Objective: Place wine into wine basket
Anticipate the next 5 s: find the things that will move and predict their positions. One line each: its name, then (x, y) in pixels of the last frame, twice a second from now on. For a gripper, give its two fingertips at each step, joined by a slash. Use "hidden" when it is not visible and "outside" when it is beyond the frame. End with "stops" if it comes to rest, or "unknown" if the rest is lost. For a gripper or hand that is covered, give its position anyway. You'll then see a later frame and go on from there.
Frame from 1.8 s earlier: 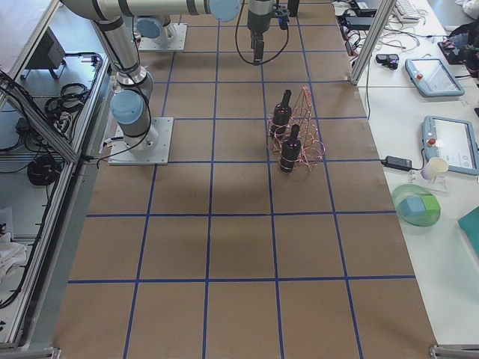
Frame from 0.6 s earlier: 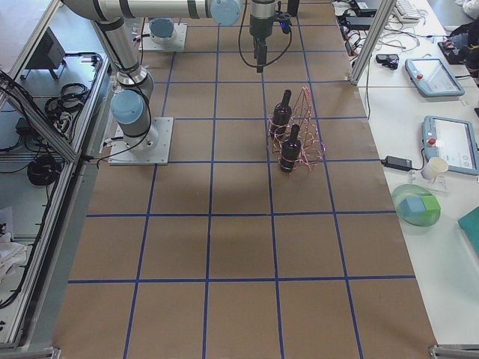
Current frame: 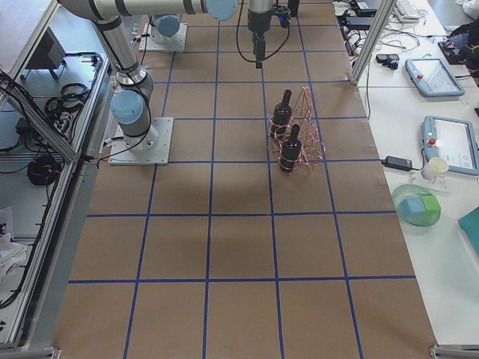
dark wine bottle: (293, 4) (293, 4) (293, 4) (293, 4) (293, 4) (293, 4) (293, 4) (290, 5) (288, 7) (278, 21) (268, 37)
robot's left gripper: outside outside outside outside outside outside outside outside outside outside/(285, 2) (275, 14)/(275, 17)
robot's right gripper: (256, 55)/(258, 68) (254, 56)/(256, 69) (254, 58)/(256, 71) (253, 57)/(255, 70) (251, 51)/(253, 66) (247, 47)/(249, 62) (246, 42)/(248, 57) (248, 41)/(250, 56) (249, 43)/(251, 58) stops

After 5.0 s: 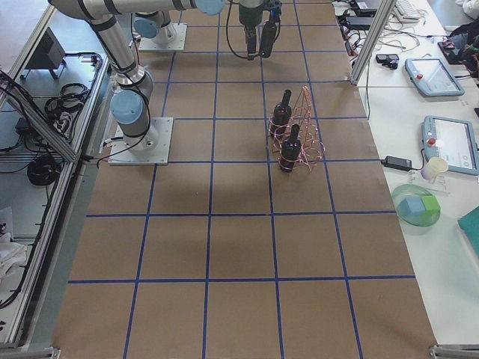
dark wine bottle: (268, 37) (263, 42) (261, 46) (261, 46) (261, 47) stops
robot's left gripper: (274, 14)/(275, 18) (268, 21)/(268, 25) (267, 23)/(268, 27) (267, 24)/(268, 28) (267, 24)/(268, 28) (269, 24)/(270, 28) (268, 25)/(269, 29) (269, 25)/(270, 30) (269, 15)/(271, 26) outside/(272, 5) outside

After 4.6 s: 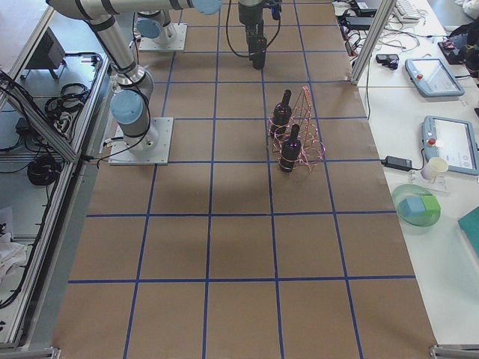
robot's left gripper: outside/(271, 0) outside outside outside outside outside stops
robot's right gripper: (251, 46)/(253, 60) (258, 49)/(260, 65) (263, 34)/(266, 48) (263, 17)/(266, 30) (261, 15)/(262, 28) (259, 14)/(260, 26) (260, 14)/(260, 26) (261, 20)/(262, 32) (262, 25)/(262, 36) (262, 27)/(262, 36) (262, 30)/(262, 34)

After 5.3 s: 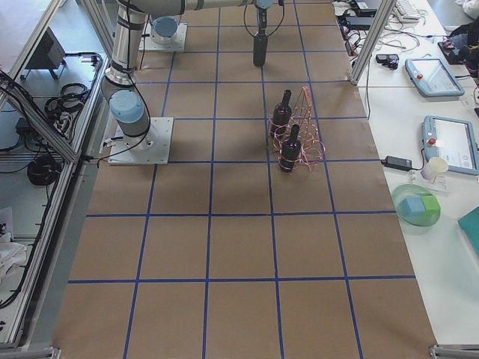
dark wine bottle: (260, 46) (266, 50) (271, 54) (270, 63) (267, 73) (263, 84) (273, 92) (282, 101) (291, 109) (291, 113) (290, 116)
robot's right gripper: (262, 29)/(263, 33) (266, 29)/(267, 33) (272, 31)/(275, 36) (279, 42)/(282, 46) (268, 45)/(272, 50) (267, 58)/(271, 63) (279, 71)/(284, 76) (291, 78)/(296, 83) (294, 87)/(299, 92) (294, 93)/(299, 98) (294, 96)/(299, 101)

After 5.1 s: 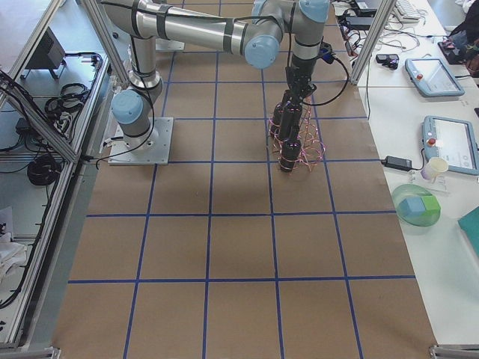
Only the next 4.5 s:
dark wine bottle: (290, 117) (289, 120) (288, 123) (287, 126) (286, 127) stops
robot's right gripper: (294, 96)/(299, 102) (294, 100)/(299, 105) (293, 104)/(298, 109) (292, 106)/(297, 111) (289, 109)/(294, 114) (287, 111)/(292, 116) (286, 108)/(294, 115) (277, 85)/(290, 99) (266, 58)/(268, 75) (261, 41)/(259, 57)

